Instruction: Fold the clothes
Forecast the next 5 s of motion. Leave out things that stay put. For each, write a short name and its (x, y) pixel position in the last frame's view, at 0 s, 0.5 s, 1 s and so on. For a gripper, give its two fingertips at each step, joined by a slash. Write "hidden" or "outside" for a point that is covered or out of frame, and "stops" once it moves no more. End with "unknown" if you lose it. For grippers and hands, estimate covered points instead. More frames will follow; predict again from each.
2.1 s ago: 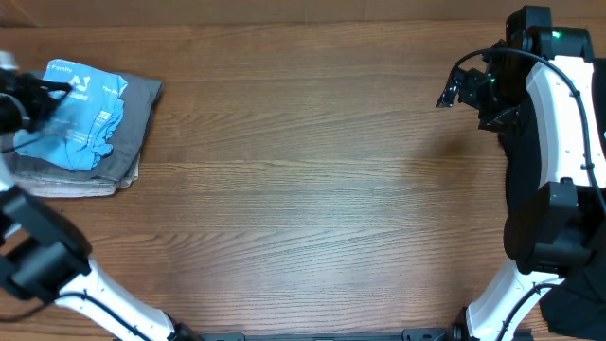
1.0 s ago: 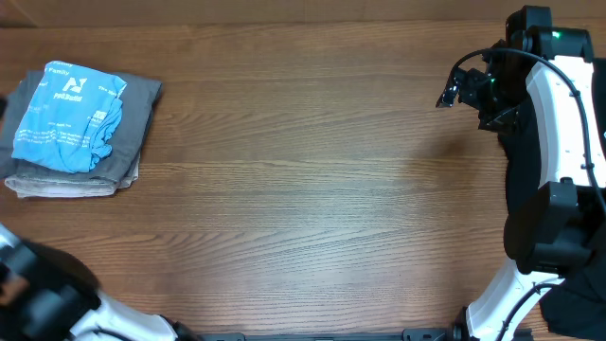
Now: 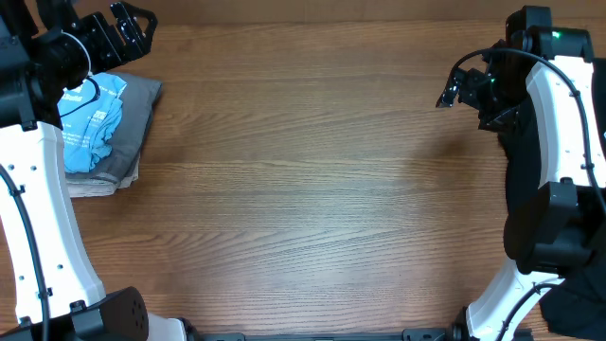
robot's right gripper: (437, 107)/(479, 126) (437, 107)/(479, 126) (436, 101)/(479, 119) (479, 98)/(537, 111) (527, 222)/(603, 217) outside outside/(583, 317) (463, 254)/(521, 234) (428, 199)/(476, 183) (424, 194)/(470, 180) (425, 194)/(470, 189)

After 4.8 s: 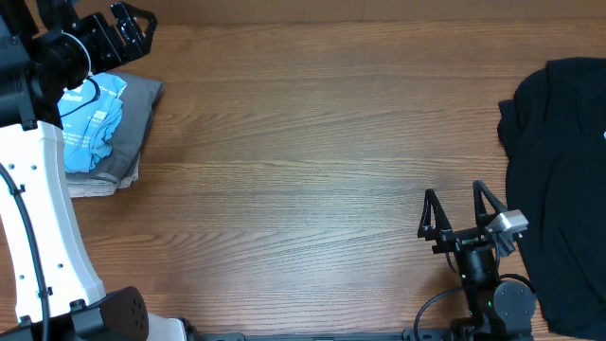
robot's left gripper: (110, 39)/(153, 19) (110, 39)/(153, 19) (110, 39)/(153, 19) (110, 39)/(153, 19) (110, 39)/(153, 19) (111, 39)/(153, 19) (111, 39)/(153, 19) (72, 37)/(132, 26) (85, 141)/(168, 163) (158, 232)/(212, 234) (161, 253)/(209, 243)

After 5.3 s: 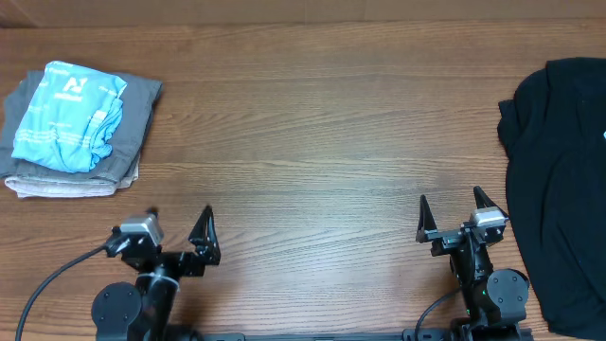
robot's left gripper: (157, 206)/(207, 203) (171, 198)/(216, 196) (175, 198)/(225, 204) (168, 197)/(220, 203) (159, 200)/(211, 200) stops

